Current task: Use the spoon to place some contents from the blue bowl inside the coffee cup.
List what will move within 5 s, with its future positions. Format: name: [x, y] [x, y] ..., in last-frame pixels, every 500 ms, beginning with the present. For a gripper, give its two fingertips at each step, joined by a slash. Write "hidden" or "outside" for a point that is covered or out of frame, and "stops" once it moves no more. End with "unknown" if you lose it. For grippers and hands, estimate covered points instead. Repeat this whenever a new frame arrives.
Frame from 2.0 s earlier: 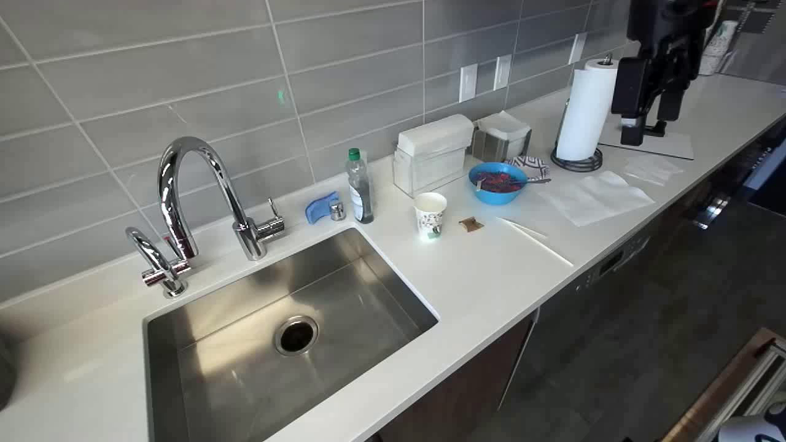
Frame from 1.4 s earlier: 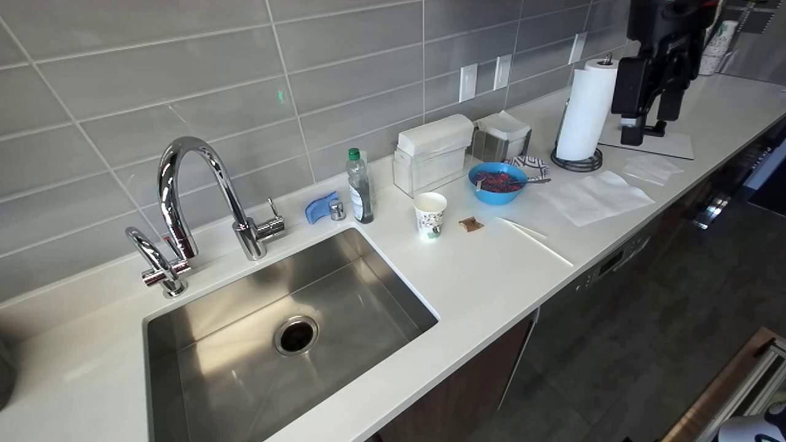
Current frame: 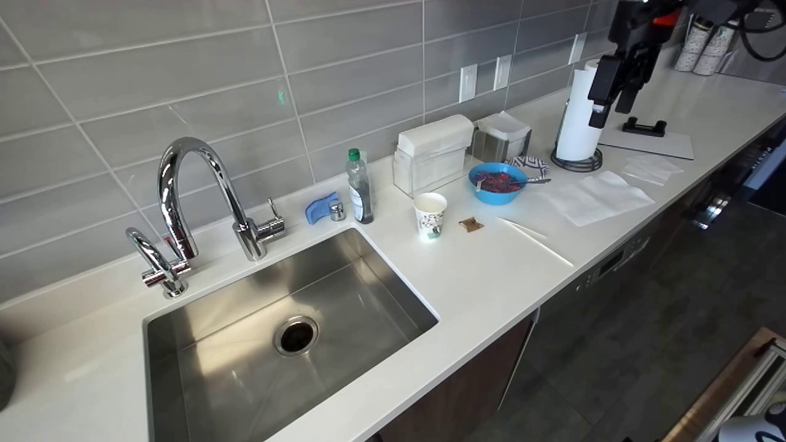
gripper: [621, 112]/[598, 126] [589, 125]/[572, 142] [584, 130]/[567, 146] [562, 132]/[543, 147] [544, 144]/[528, 159] [537, 153]/[521, 167] [535, 159]/[520, 173] [526, 169]/[512, 182] [519, 168]/[506, 180] [520, 171]/[509, 181] [520, 176]/[513, 183]

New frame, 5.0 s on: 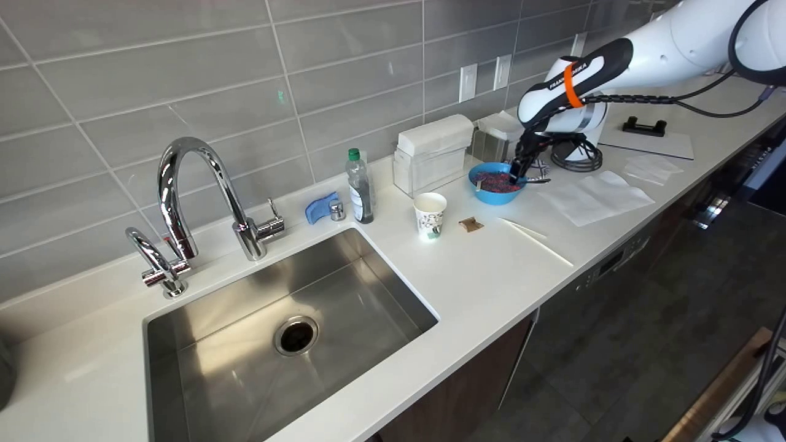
metal spoon: [519, 182] [519, 182] [519, 182] [519, 182] [519, 182] [520, 182] [521, 179] [520, 172] [519, 165] [516, 161] [502, 161]
spoonful of colorful bits: [496, 183] [496, 183] [496, 183] [496, 183] [496, 183] [496, 183] [497, 179] [497, 173] [497, 166] [494, 161] [478, 161]
gripper: [520, 176]/[513, 183] [521, 178]/[515, 184] [521, 182]/[518, 185] [520, 185]/[519, 186] [519, 185]/[518, 186] [520, 185]/[519, 187] [520, 183]/[519, 184] [520, 176]/[519, 177] [521, 166]/[520, 167] [519, 162]/[518, 163] [505, 163]/[504, 164]

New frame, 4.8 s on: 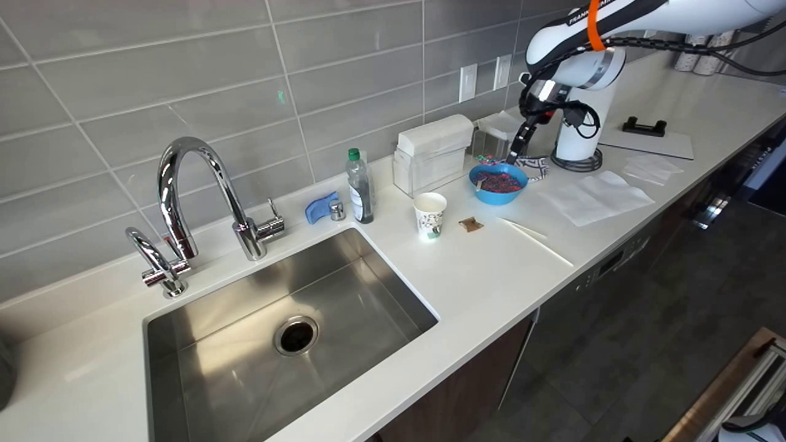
metal spoon: [508, 160] [491, 163] [473, 169] [464, 180] [461, 186] stops
spoonful of colorful bits: [485, 160] [467, 163] [448, 171] [440, 182] [437, 189] [437, 194] stops
gripper: [512, 162]/[511, 163] [493, 166]/[492, 167] [473, 173]/[473, 174] [464, 182]/[463, 183] [463, 189]/[462, 191] [464, 193]/[463, 195] [463, 193]/[462, 196] [461, 193]/[460, 196] [464, 195]/[463, 197] [462, 192]/[461, 194] [466, 186]/[465, 189]

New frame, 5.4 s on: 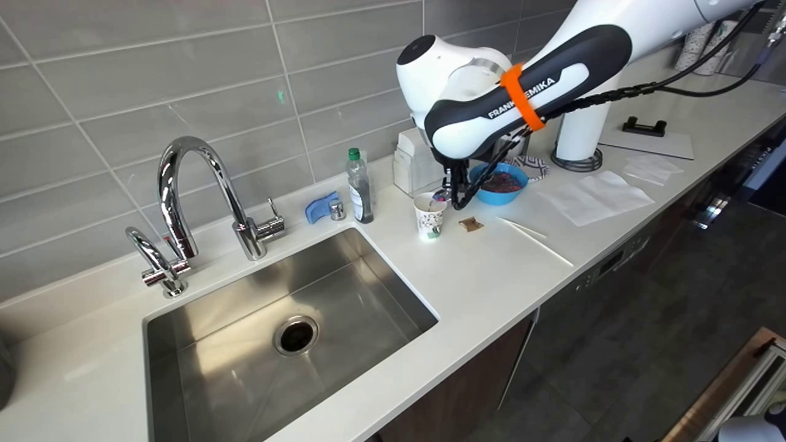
metal spoon: [459, 189] [458, 187] [457, 184] [456, 183] [456, 188] [483, 163] [508, 159] [518, 160] [522, 159] [526, 158] [537, 158]
gripper: [465, 186]/[464, 189] [460, 184]/[460, 188] [458, 182]/[458, 186] [456, 181]/[456, 185] [456, 188]/[455, 192] [486, 161]/[483, 163] [516, 157]/[513, 158] [522, 162]/[519, 164] [528, 158]/[525, 159] [531, 156]/[528, 156] [540, 156]/[537, 156]

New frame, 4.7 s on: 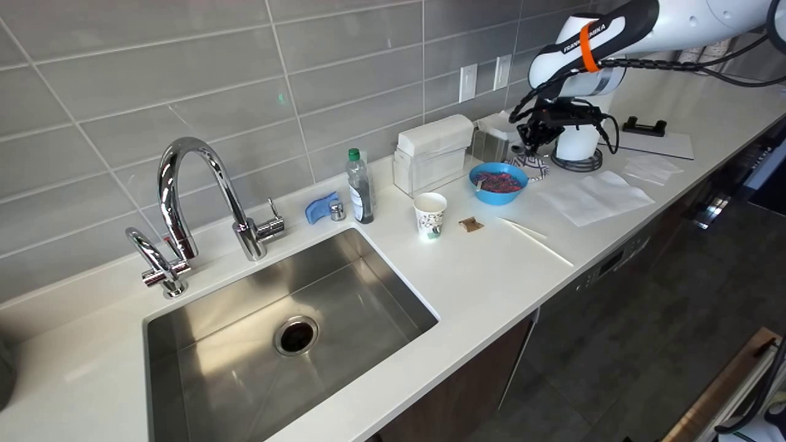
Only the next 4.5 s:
metal spoon: [528, 157] [545, 159] [573, 166] [590, 174] [591, 178] [593, 184] stops
gripper: [532, 154]/[529, 155] [548, 156]/[544, 156] [576, 165]/[572, 164] [592, 176]/[589, 175] [592, 178]/[589, 177] [596, 188]/[593, 186] [594, 191]/[592, 189] [595, 187]/[585, 181] [625, 172]/[593, 164] [646, 166]/[608, 162]

